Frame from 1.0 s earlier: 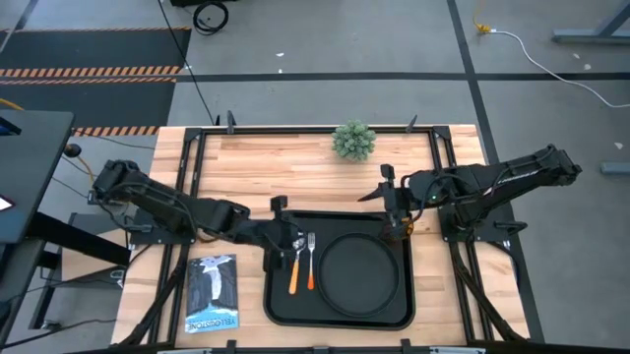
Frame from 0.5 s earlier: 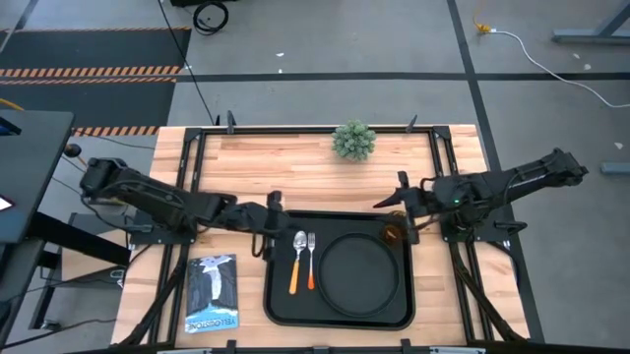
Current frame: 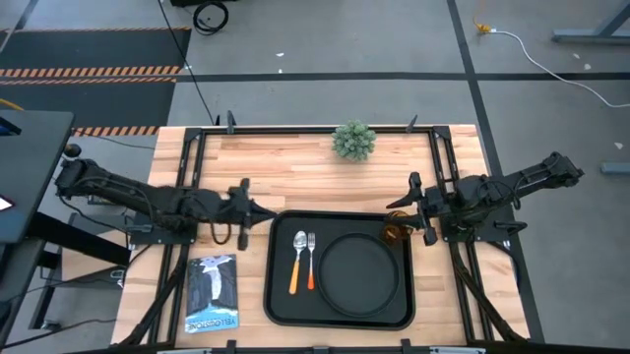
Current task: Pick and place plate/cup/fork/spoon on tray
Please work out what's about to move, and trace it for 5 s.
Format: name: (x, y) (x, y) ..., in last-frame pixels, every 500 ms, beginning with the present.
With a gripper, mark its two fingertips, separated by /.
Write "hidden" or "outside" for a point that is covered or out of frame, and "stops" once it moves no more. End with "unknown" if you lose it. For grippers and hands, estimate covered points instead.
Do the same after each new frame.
robot's left gripper: (279, 215)/(279, 215) (259, 203)/(259, 203) (248, 199)/(248, 199) stops

